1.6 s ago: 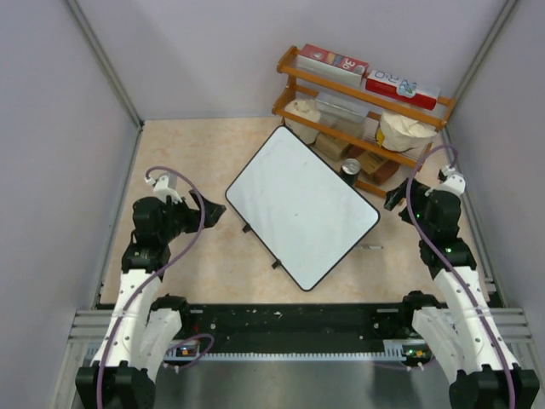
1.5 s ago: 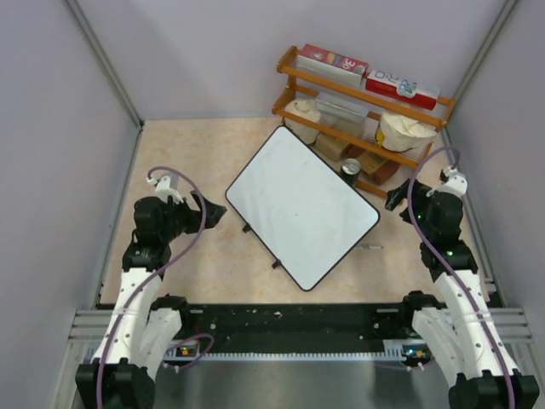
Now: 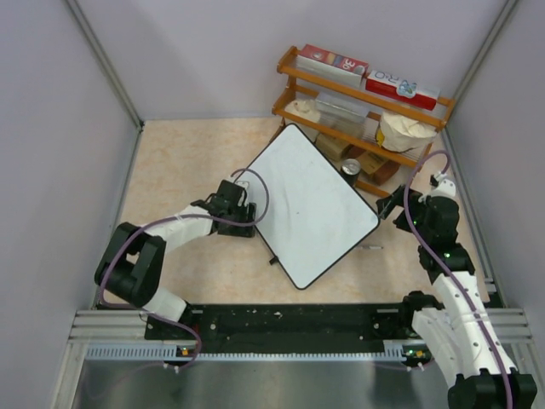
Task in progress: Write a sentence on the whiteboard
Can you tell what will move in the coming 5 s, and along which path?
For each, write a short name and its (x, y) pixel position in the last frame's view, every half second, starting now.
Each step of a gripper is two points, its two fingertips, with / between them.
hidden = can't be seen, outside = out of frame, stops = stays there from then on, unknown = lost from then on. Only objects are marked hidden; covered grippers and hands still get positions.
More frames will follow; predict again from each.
whiteboard: (303, 206) (303, 206) (303, 206) (304, 205) (305, 203) (297, 203) (279, 201) (262, 192) (259, 187) stops
robot's left gripper: (235, 232)/(253, 234) (245, 251)/(262, 255) (262, 259)/(274, 266) (268, 258)/(278, 264) (276, 258)/(280, 261) (272, 261)/(276, 263) (262, 262)/(267, 263) (271, 252)/(275, 252) (280, 245)/(284, 245) (289, 240)/(300, 241) (284, 260)/(307, 266)
robot's right gripper: (379, 201)/(405, 211) (378, 203)/(404, 212) (378, 203)/(404, 213) (378, 203)/(405, 212) (379, 200)/(406, 209) (378, 203)/(404, 211) (378, 204)/(404, 212) (377, 204)/(403, 212) (375, 204)/(402, 212) (372, 206)/(398, 213) (363, 212)/(388, 217)

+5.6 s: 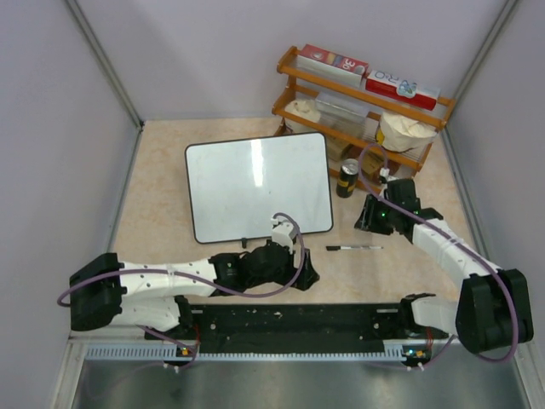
marker with black cap: (354, 247) (354, 247) (352, 256) (350, 261) (349, 266) (348, 276) (345, 277) (344, 275) (340, 277) (336, 256) (331, 231)
robot's left gripper: (295, 268)/(318, 276) (299, 270)/(320, 276) (298, 266)/(318, 271) (316, 280)/(322, 281) (332, 272)/(332, 272) (324, 258)/(324, 258) (316, 261)/(316, 261) (292, 256)/(309, 259) (266, 246)/(284, 249) (265, 256)/(286, 261) (326, 252)/(340, 262)
robot's right gripper: (356, 226)/(365, 228) (360, 237)/(360, 237) (348, 250)/(348, 250) (347, 256)/(347, 256) (348, 258)/(348, 258) (344, 266)/(344, 266) (342, 260)/(345, 260) (332, 267)/(343, 265) (335, 265)/(335, 265) (331, 244)/(331, 244) (332, 221)/(333, 221)

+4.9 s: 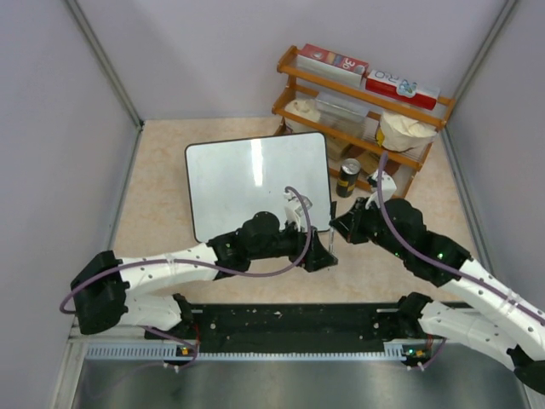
marker with black cap: (331, 232) (328, 228) (322, 226) (309, 231) (307, 236) (308, 238) (310, 239) (316, 237) (327, 234) (334, 232) (335, 233)
robot's left gripper: (322, 251)/(337, 260) (340, 262)/(340, 262) (322, 257)/(322, 257) (305, 266)/(305, 266) (305, 269)/(305, 270) (306, 274)/(306, 274) (300, 271)/(300, 271) (290, 257)/(301, 273) (254, 242)/(276, 246) (232, 254)/(252, 253) (240, 248)/(252, 247)
robot's right gripper: (332, 221)/(333, 221) (340, 220)/(340, 220) (323, 231)/(345, 222) (300, 247)/(305, 237) (299, 247)/(301, 242) (299, 247)/(299, 247) (300, 247)/(301, 246) (304, 246)/(304, 245) (324, 234)/(325, 233) (330, 230)/(331, 230) (332, 231)/(333, 230)

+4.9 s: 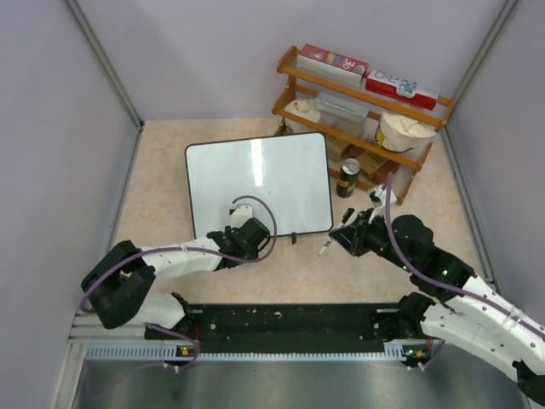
whiteboard: (259, 187) (260, 184) (260, 185) (266, 196) (273, 207) stops
robot's left gripper: (239, 251)/(251, 251) (244, 242)/(248, 242) (248, 244)/(250, 244) (256, 257)/(258, 256) (261, 267)/(264, 266) (262, 276)/(278, 276) (259, 278)/(285, 281) (250, 222)/(275, 223) (241, 214)/(256, 210) (226, 209)/(243, 207) (204, 212)/(227, 212)

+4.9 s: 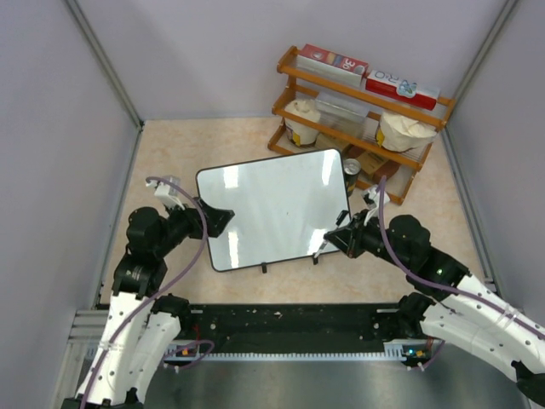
marker with black cap: (330, 234) (329, 233) (328, 231) (328, 230) (328, 230) (328, 229) (326, 229) (321, 226) (299, 199) (282, 189) (266, 173)
robot's left gripper: (210, 211)/(231, 211) (193, 222)/(219, 215) (194, 221)/(213, 210) (210, 222)/(225, 214) (218, 224)/(228, 220) (222, 225)/(230, 223) (222, 227)/(229, 225) (217, 230)/(230, 227) (215, 224)/(228, 222) (214, 218)/(225, 217) (214, 219)/(221, 218)
robot's right gripper: (326, 233)/(327, 233) (322, 232)/(323, 232) (324, 231)/(325, 230) (324, 230)/(324, 229) (323, 229)/(324, 229) (323, 230)/(324, 229) (323, 229)/(324, 229) (318, 226)/(318, 225) (295, 197)/(296, 197) (276, 188)/(277, 188) (260, 171)/(261, 170)

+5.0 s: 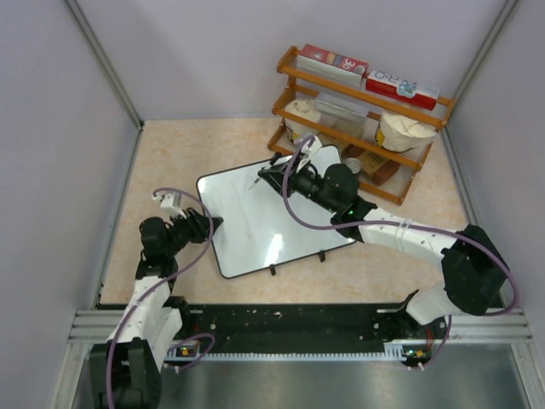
marker with black cap: (265, 171) (261, 169) (256, 169) (270, 171) (268, 171) (252, 165) stops
robot's right gripper: (260, 171)/(260, 170) (256, 168)/(257, 168) (251, 169)/(252, 168) (271, 164)/(272, 163) (264, 171)/(265, 170) (245, 165)/(246, 164) (238, 162)/(239, 161) (240, 161)/(241, 160) (246, 159)/(247, 158) (241, 165)/(242, 164) (242, 164)/(243, 163)

